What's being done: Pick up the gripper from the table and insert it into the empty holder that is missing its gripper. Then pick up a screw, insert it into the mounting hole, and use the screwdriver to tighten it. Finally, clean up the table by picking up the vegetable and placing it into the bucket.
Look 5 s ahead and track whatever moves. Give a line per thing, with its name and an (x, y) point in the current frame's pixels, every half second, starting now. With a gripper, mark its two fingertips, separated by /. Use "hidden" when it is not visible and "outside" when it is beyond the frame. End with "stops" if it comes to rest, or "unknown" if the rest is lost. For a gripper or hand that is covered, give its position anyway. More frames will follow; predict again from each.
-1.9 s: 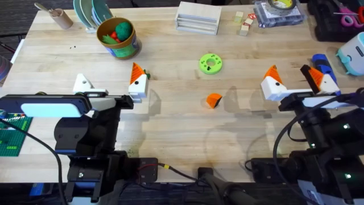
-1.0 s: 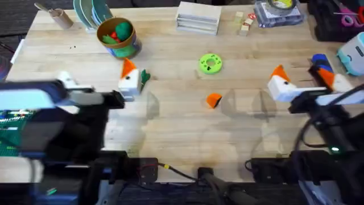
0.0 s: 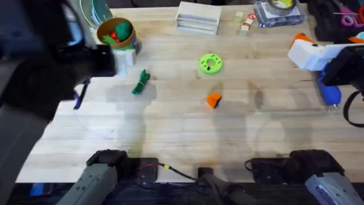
left gripper: (65, 50)/(124, 51) (88, 66)/(135, 67) (86, 65)/(137, 64) (69, 51)/(133, 48) (52, 37)/(129, 32) (59, 40)/(134, 36) (71, 48)/(141, 44) (84, 55)/(148, 53) (98, 63)/(154, 63) (107, 71)/(159, 72) (107, 71)/(159, 72)

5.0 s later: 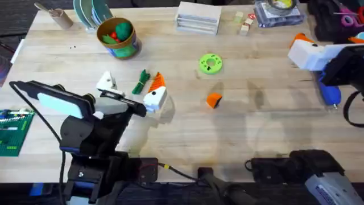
orange gripper finger: (214, 100) (214, 100) (214, 100) (214, 100) (214, 100) (214, 100) (214, 100) (213, 100) (205, 69) (184, 76) (163, 90)
left gripper: (107, 71)/(159, 72) (125, 71)/(173, 83) (141, 76)/(184, 101) (155, 81)/(193, 115) (156, 81)/(193, 117) (157, 82)/(194, 118) (157, 82)/(194, 118) (157, 82)/(194, 118) (157, 82)/(194, 118) (156, 81)/(194, 118) (154, 80)/(192, 115)
right gripper: (300, 33)/(346, 36) (300, 33)/(346, 36) (300, 33)/(346, 36) (292, 39)/(336, 41) (253, 66)/(286, 62) (215, 94)/(236, 83) (208, 100)/(224, 91) (210, 102)/(218, 97) (201, 68)/(206, 68) (180, 73)/(185, 76) (160, 87)/(164, 91)

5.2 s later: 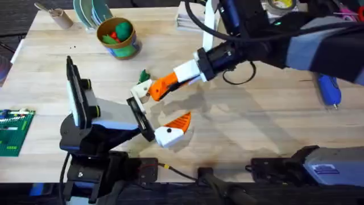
orange gripper finger: (160, 89) (157, 87) (151, 86) (145, 85) (143, 84) (144, 85) (152, 88) (160, 92) stops
left gripper: (151, 79)/(191, 112) (148, 78)/(189, 106) (152, 77)/(186, 101) (158, 76)/(183, 97) (158, 76)/(181, 94) (159, 77)/(182, 96) (168, 82)/(188, 105) (176, 89)/(193, 116) stops
right gripper: (157, 85)/(162, 89) (157, 82)/(165, 88) (150, 80)/(158, 87) (141, 79)/(148, 85) (139, 78)/(146, 84) (139, 79)/(146, 85) (145, 79)/(152, 84) (153, 66)/(165, 70) (187, 26)/(206, 28) (201, 40)/(218, 34) (199, 66)/(217, 55)

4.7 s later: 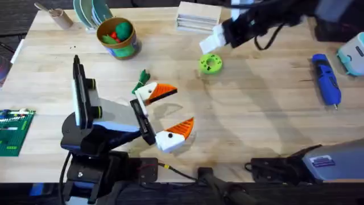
small black screw: (209, 68) hidden hidden hidden hidden hidden (212, 49) hidden hidden hidden hidden
right gripper: (202, 51)/(219, 42) (197, 76)/(215, 63) (200, 74)/(214, 64) (202, 72)/(213, 65) (205, 70)/(211, 67) (208, 69)/(211, 67) (209, 56)/(213, 55) (198, 55)/(201, 54) (177, 68)/(181, 66) (157, 81)/(160, 79) (148, 88)/(152, 86)

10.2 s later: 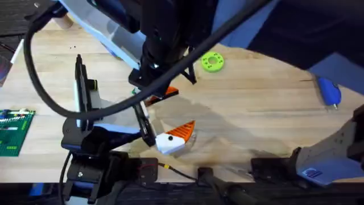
orange gripper finger: (162, 94) (162, 93) (162, 93) (165, 97) (171, 105) stops
small black screw: hidden hidden (151, 92) (153, 97) (157, 106) stops
left gripper: (179, 92)/(195, 120) (178, 91)/(194, 119) (179, 91)/(195, 120) (181, 95)/(192, 115) (185, 103)/(186, 105) stops
right gripper: (149, 93)/(152, 91) (149, 85)/(167, 72) (177, 52)/(200, 38) (235, 29)/(269, 19) (304, 21)/(345, 24) (341, 22)/(363, 28) (338, 49)/(361, 54) (320, 68)/(347, 67) (311, 69)/(338, 68) (306, 70)/(333, 68) (309, 72)/(330, 68)

